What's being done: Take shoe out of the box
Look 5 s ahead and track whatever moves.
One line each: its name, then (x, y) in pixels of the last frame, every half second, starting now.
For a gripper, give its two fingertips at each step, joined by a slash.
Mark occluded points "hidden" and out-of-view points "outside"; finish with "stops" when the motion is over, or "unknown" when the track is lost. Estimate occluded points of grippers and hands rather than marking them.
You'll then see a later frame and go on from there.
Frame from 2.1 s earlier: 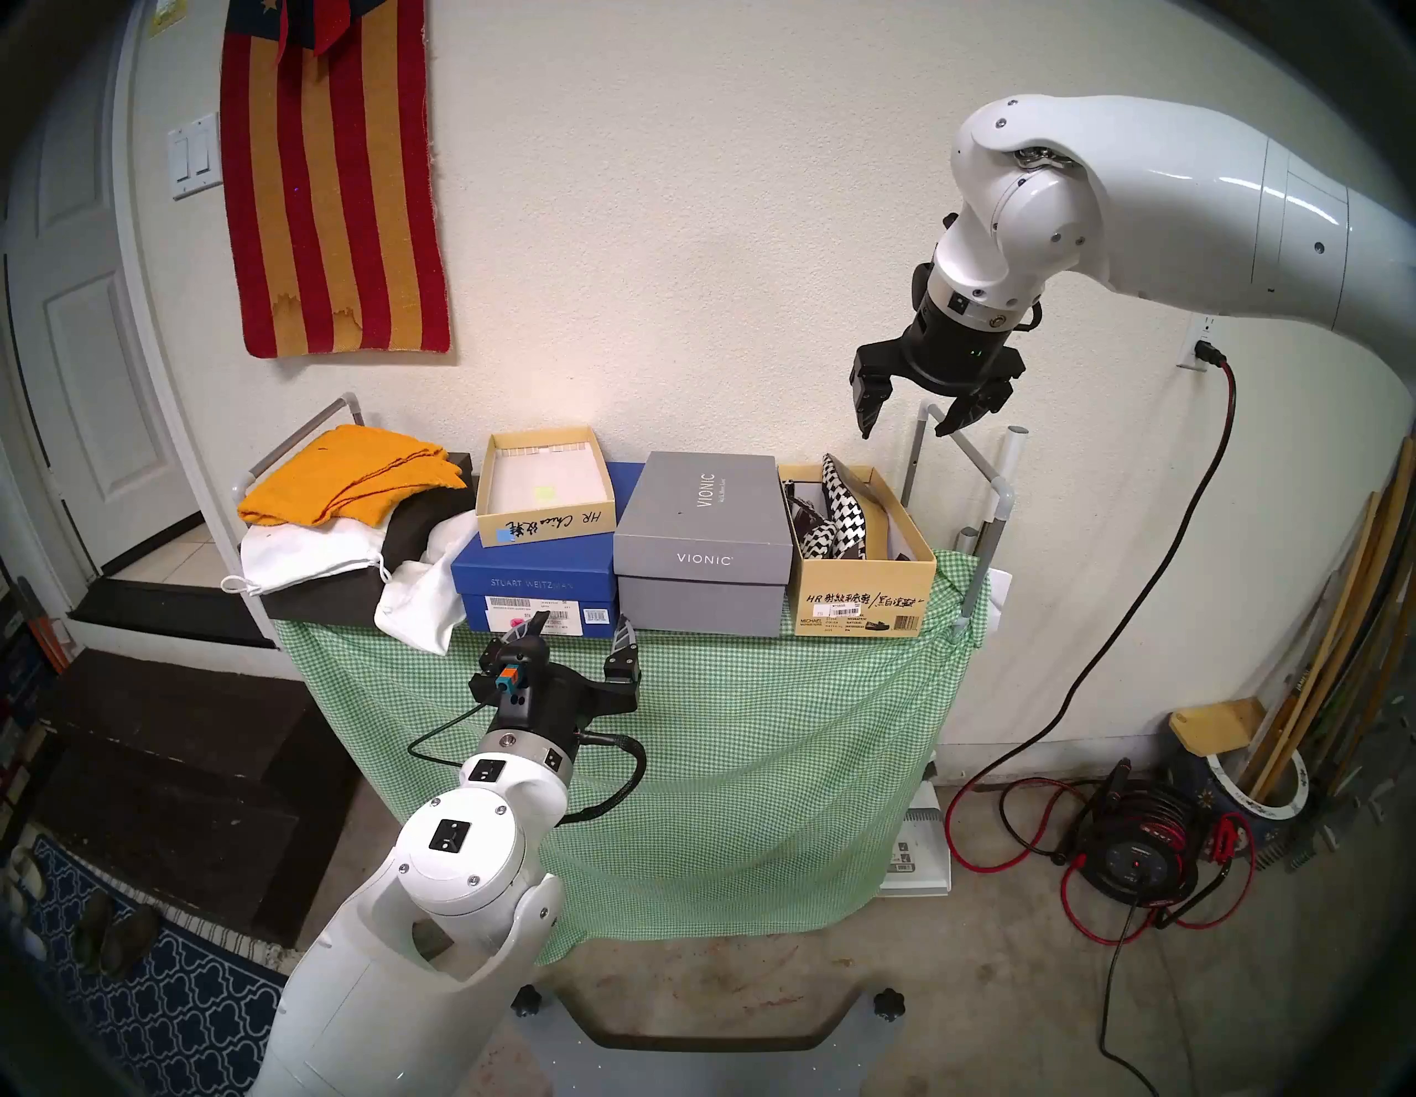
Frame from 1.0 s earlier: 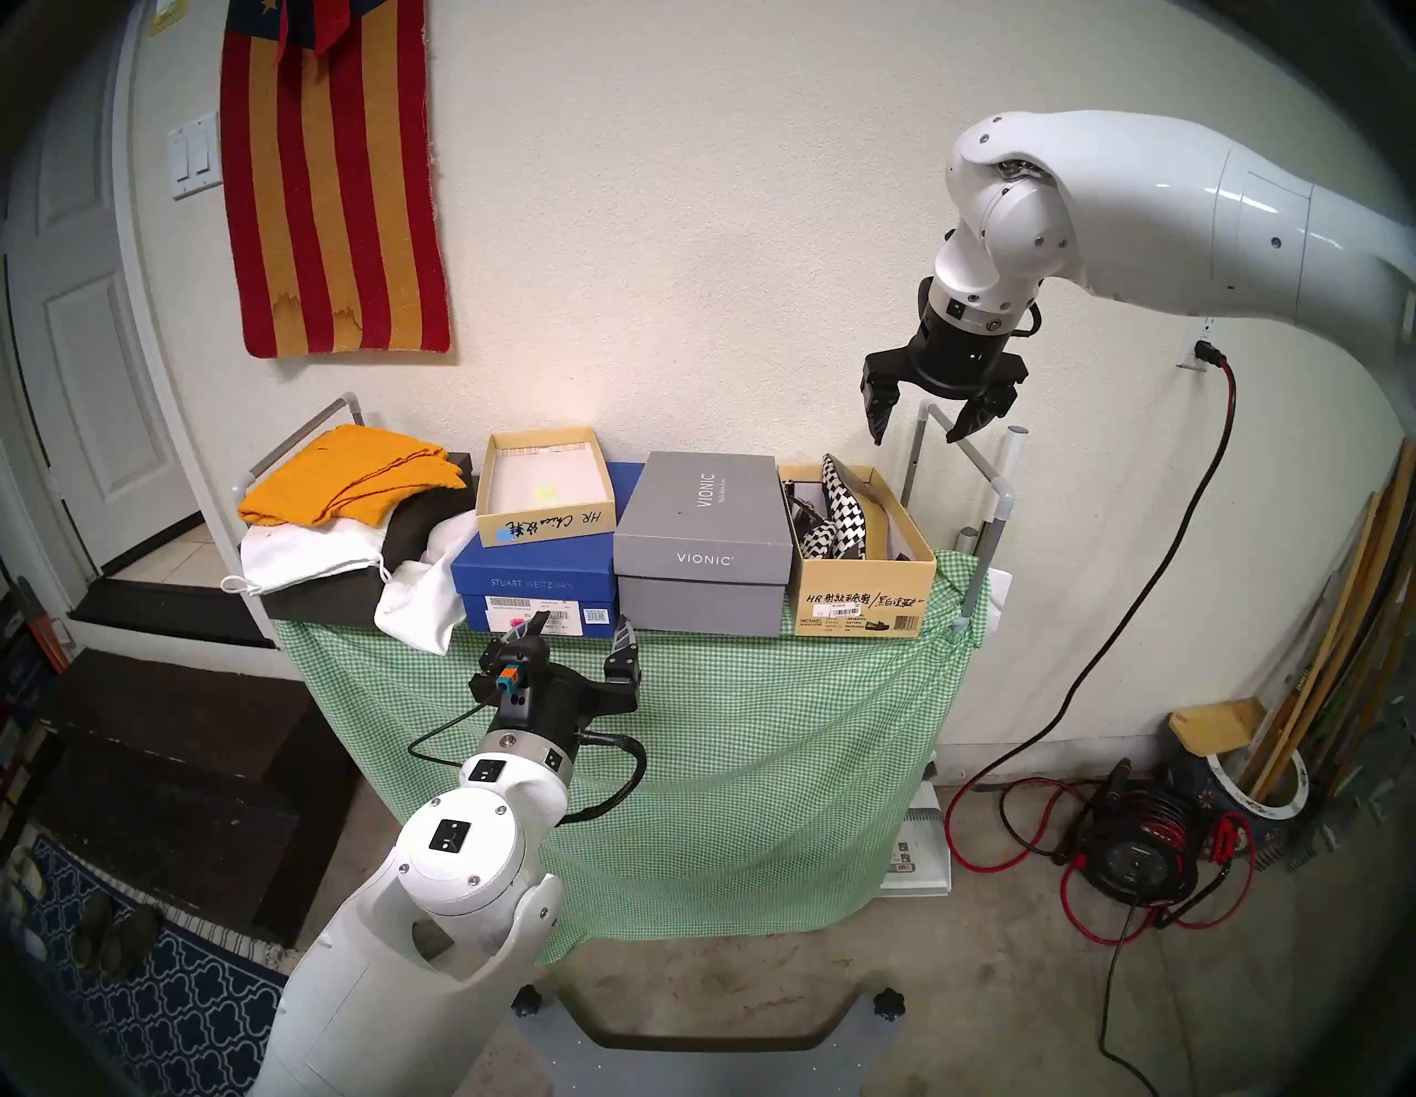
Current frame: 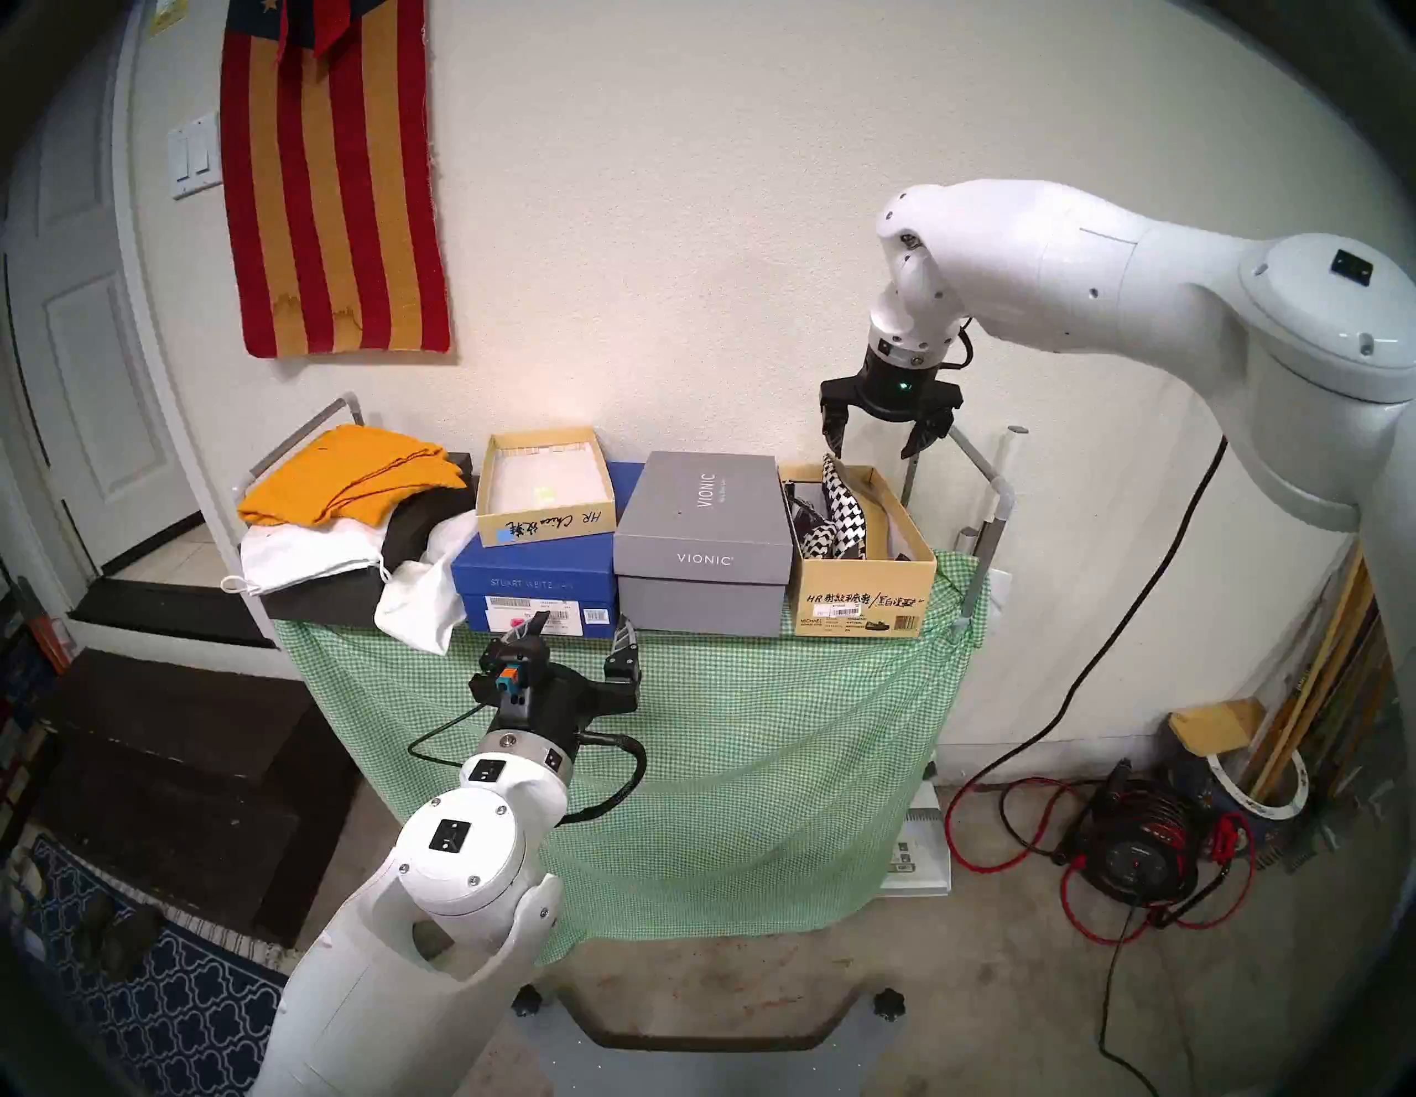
houndstooth high-heeled shoe: (843, 515) (843, 515) (843, 515) (839, 517) (839, 511) (843, 489) (836, 455) (813, 419) (774, 399) (724, 411) (699, 434)
robot's right gripper: (903, 454)/(839, 452) (886, 480)/(826, 476) (878, 495)/(820, 492) (850, 501)/(835, 501) (843, 495)/(835, 495) (850, 455)/(844, 455) (845, 409)/(839, 409) (827, 368)/(821, 369) (787, 348)/(780, 348) (733, 364)/(726, 364) (708, 394)/(702, 393)

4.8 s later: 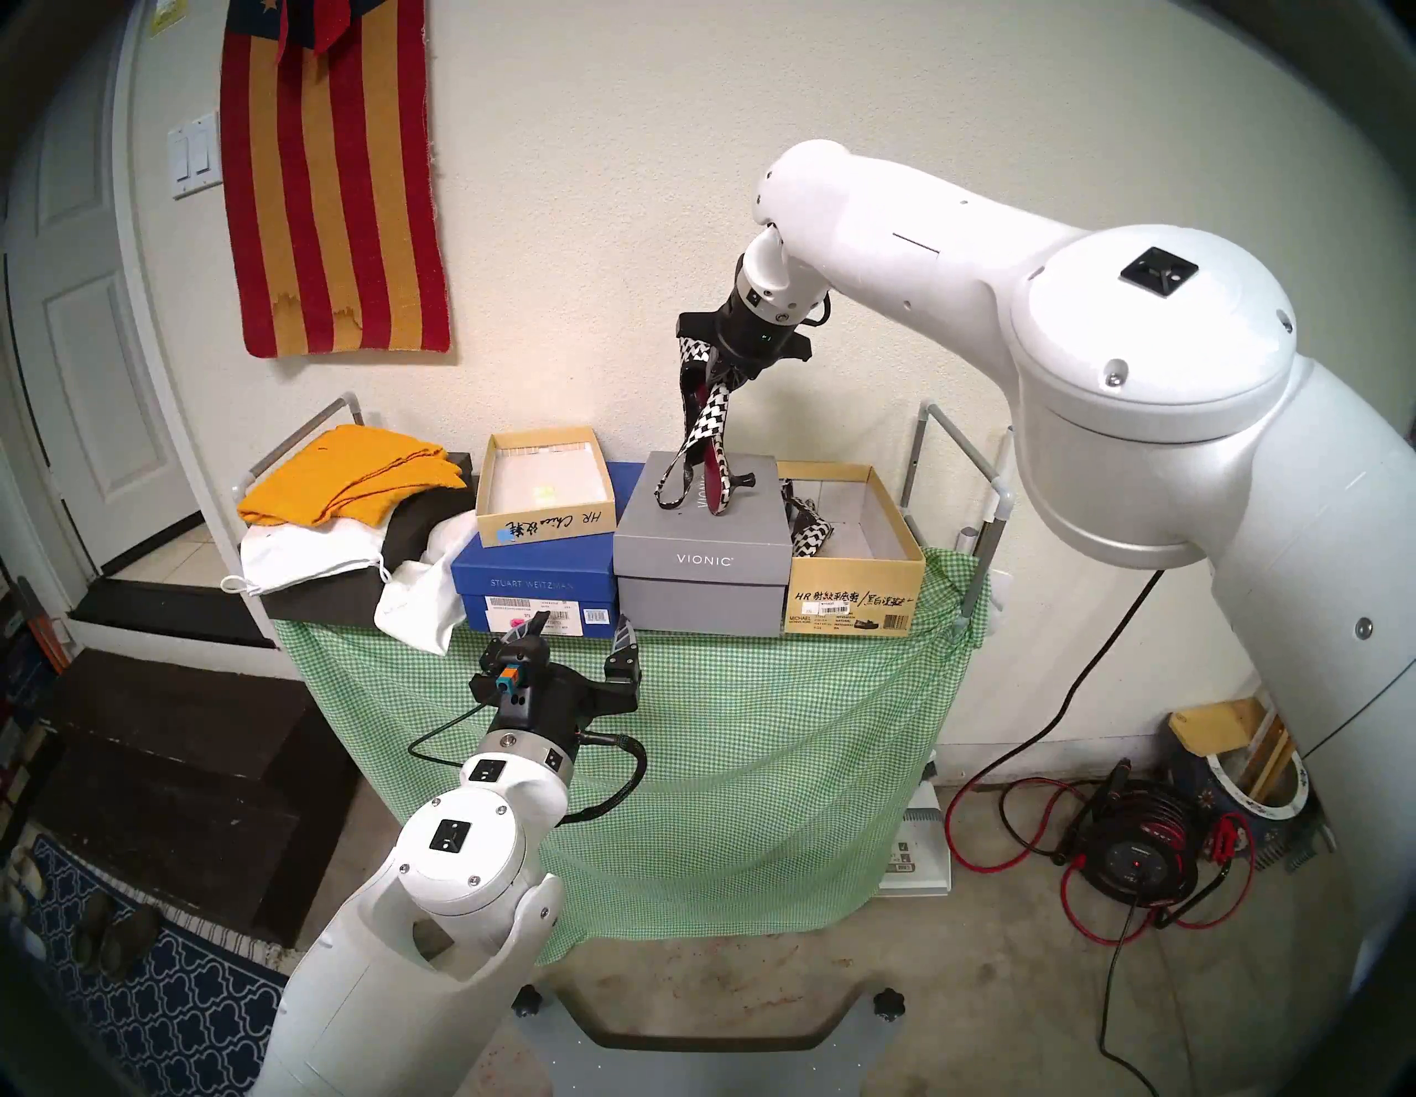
houndstooth high-heeled shoe: (706, 427) (689, 445) (684, 460) stops
robot's right gripper: (716, 384)/(710, 383) (696, 408)/(690, 407) (688, 426)/(683, 425) (697, 437)/(678, 431) (709, 430)/(668, 418) (728, 407)/(669, 388) (773, 387)/(714, 367) (819, 423)/(762, 407) (840, 437)/(783, 425) (851, 462)/(792, 455) (863, 496)/(805, 489)

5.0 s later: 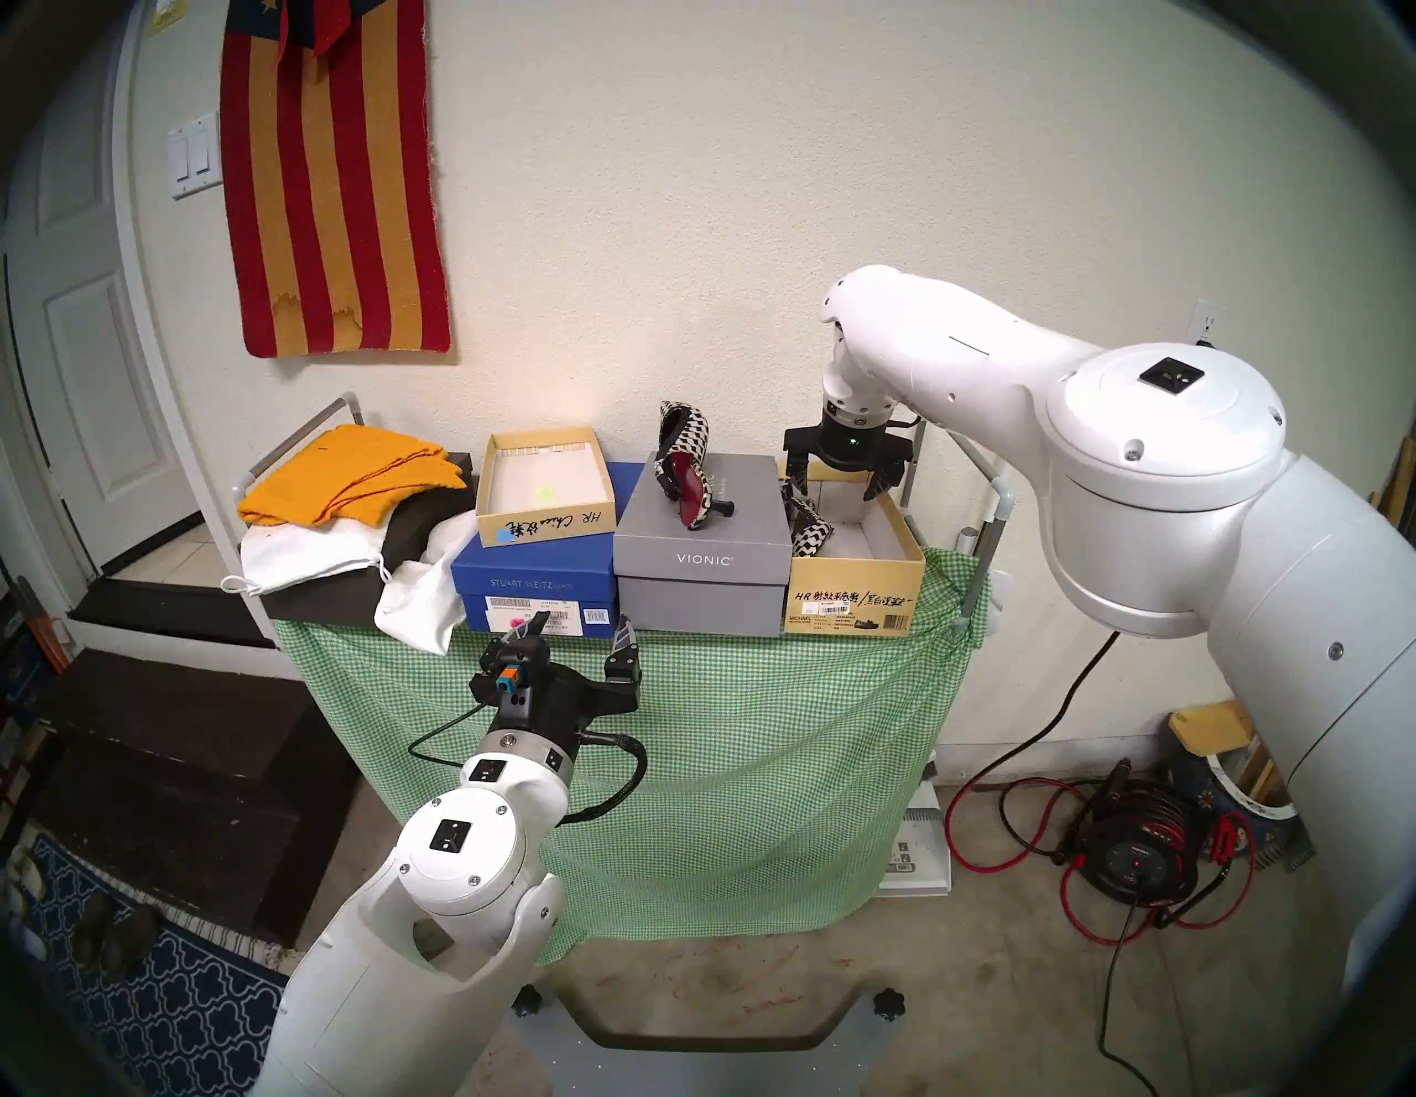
houndstooth high-heeled shoe: (808, 529) (808, 529) (808, 529) (809, 530) (815, 533) (816, 524) (818, 504) (826, 526) (837, 538) (837, 519) (831, 495)
robot's right gripper: (863, 496)/(805, 489) (852, 489)/(792, 477) (840, 509)/(783, 490) (853, 531)/(795, 512) (841, 543)/(816, 536) (832, 535)/(827, 534) (833, 508)/(829, 507) (838, 524)/(835, 523) (857, 556)/(855, 556) (860, 520)/(858, 520) (854, 504)/(851, 504)

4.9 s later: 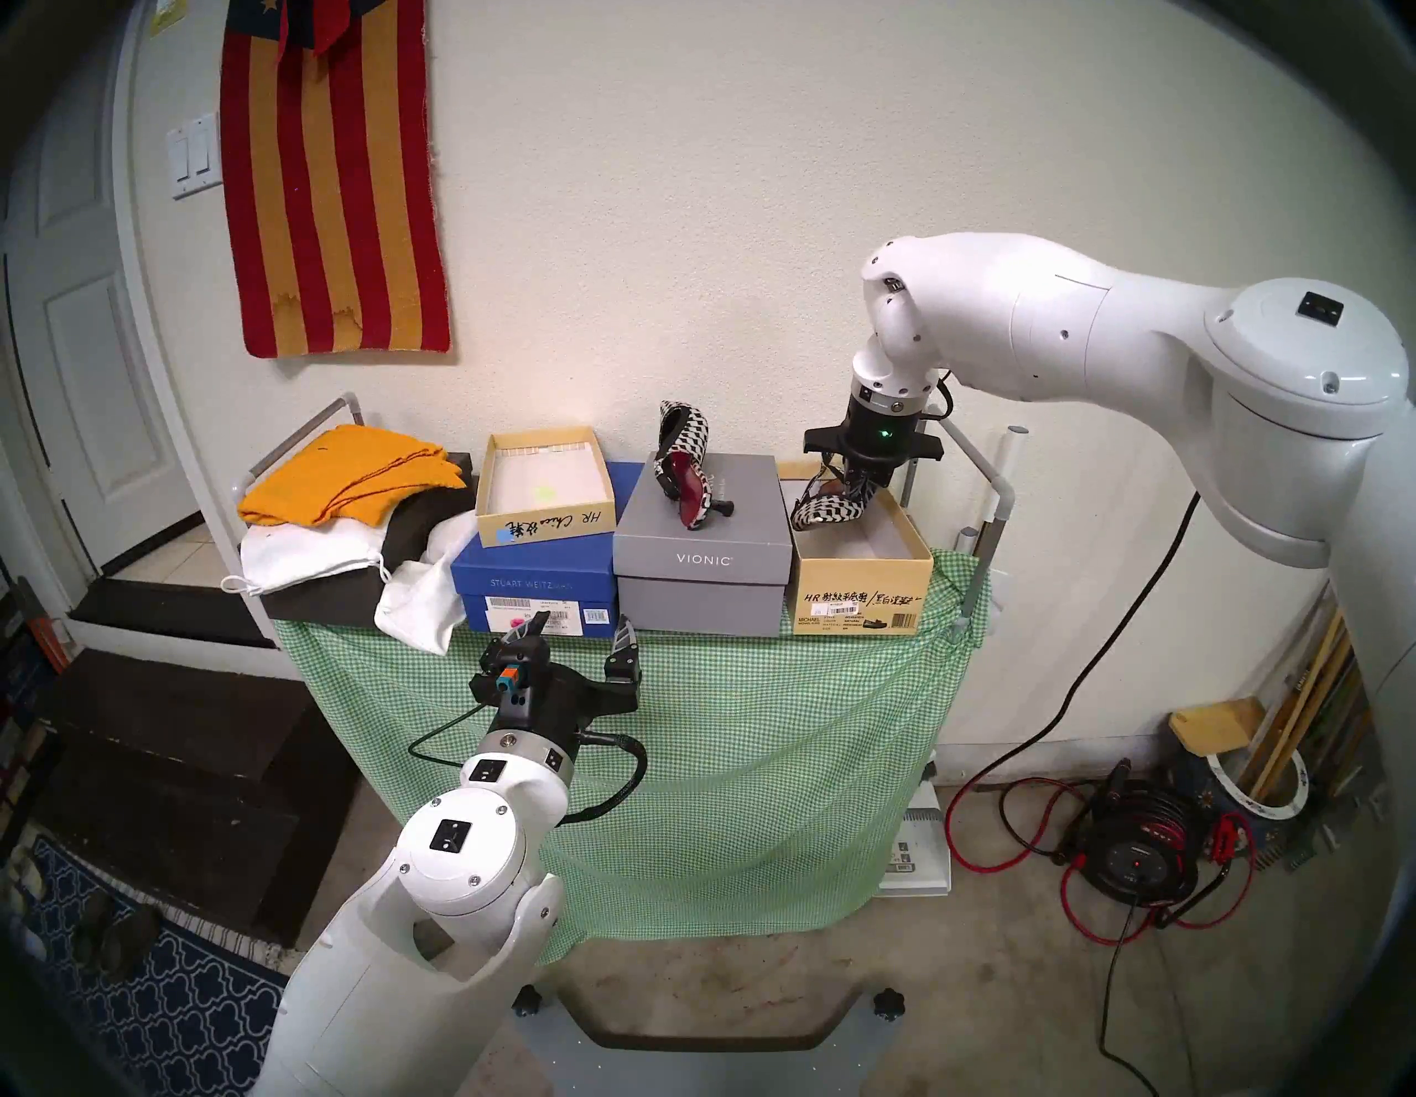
houndstooth high-heeled shoe: (832, 500) (825, 478) (821, 445) (800, 438) (774, 439) (752, 448) (750, 472) (741, 474) (726, 476) stops
robot's right gripper: (854, 505)/(852, 505) (847, 482)/(845, 482) (844, 449)/(842, 449) (825, 437)/(822, 437) (799, 430)/(797, 430) (775, 443)/(773, 443) (782, 474)/(779, 473) (773, 474)/(771, 474) (751, 472)/(749, 472) (770, 471)/(751, 470) (804, 465)/(745, 461)

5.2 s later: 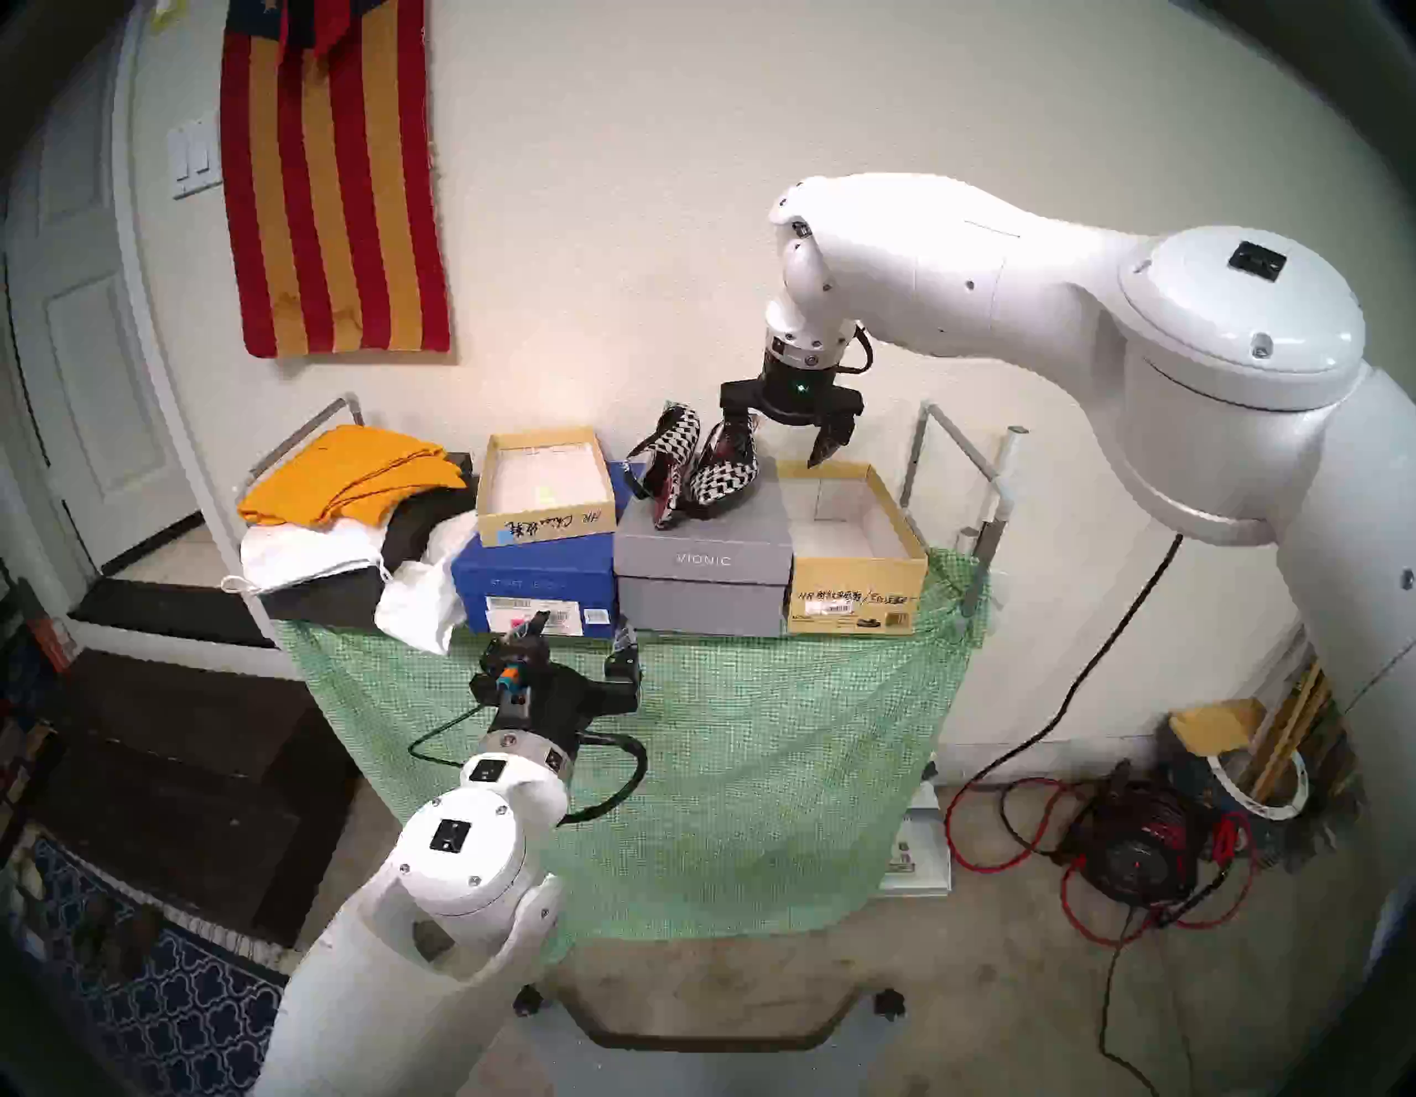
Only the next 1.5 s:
robot's right gripper: (807, 462)/(742, 458) (804, 442)/(737, 438) (824, 409)/(756, 401) (888, 416)/(821, 406)

